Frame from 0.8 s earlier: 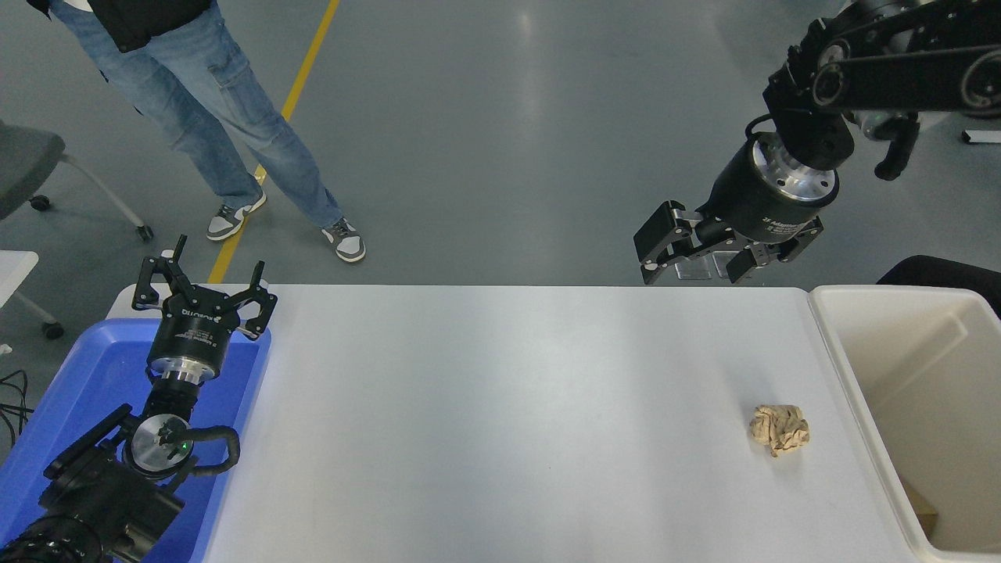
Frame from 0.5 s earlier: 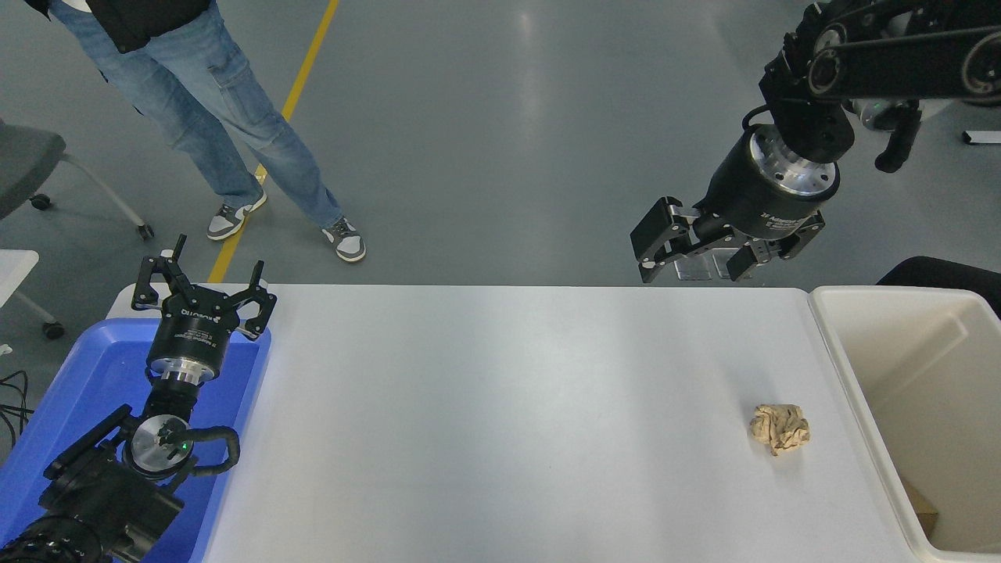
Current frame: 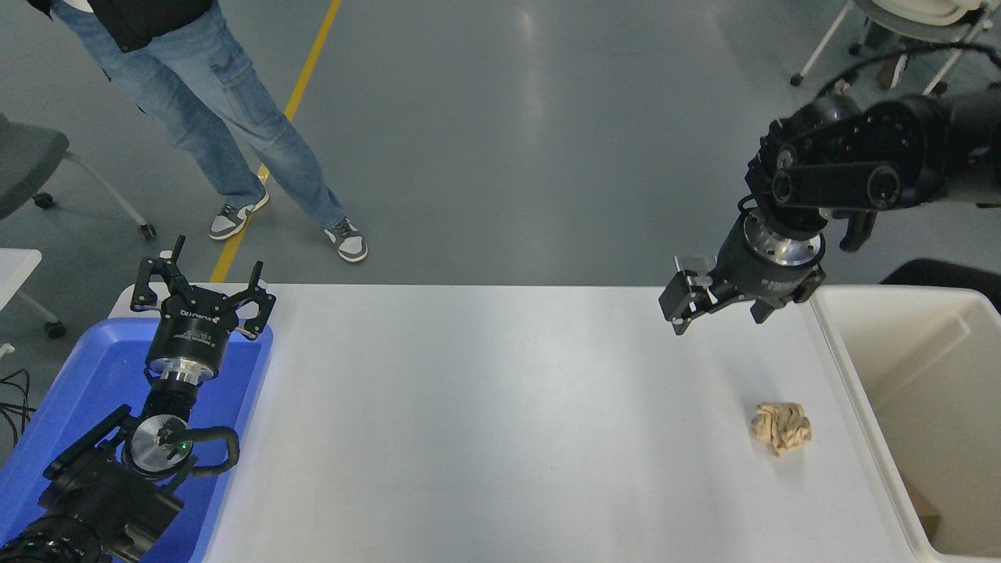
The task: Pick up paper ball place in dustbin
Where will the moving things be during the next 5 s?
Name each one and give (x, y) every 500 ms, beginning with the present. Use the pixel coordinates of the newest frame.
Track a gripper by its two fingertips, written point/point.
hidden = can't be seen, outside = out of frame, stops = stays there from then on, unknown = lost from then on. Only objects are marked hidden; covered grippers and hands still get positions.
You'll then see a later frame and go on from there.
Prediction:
crumpled brown paper ball: (779, 428) (779, 428) (781, 428) (790, 401) (827, 324) (904, 279) (965, 244) hidden (938, 402) hidden hidden
robot's right gripper: (672, 321)/(745, 312) (748, 385)/(815, 380) (772, 416)/(807, 418) (782, 408)/(782, 408) (835, 304)/(835, 304) (865, 229)/(865, 229) outside outside (916, 385)/(984, 419) (895, 387)/(961, 420) (808, 315)/(877, 327)

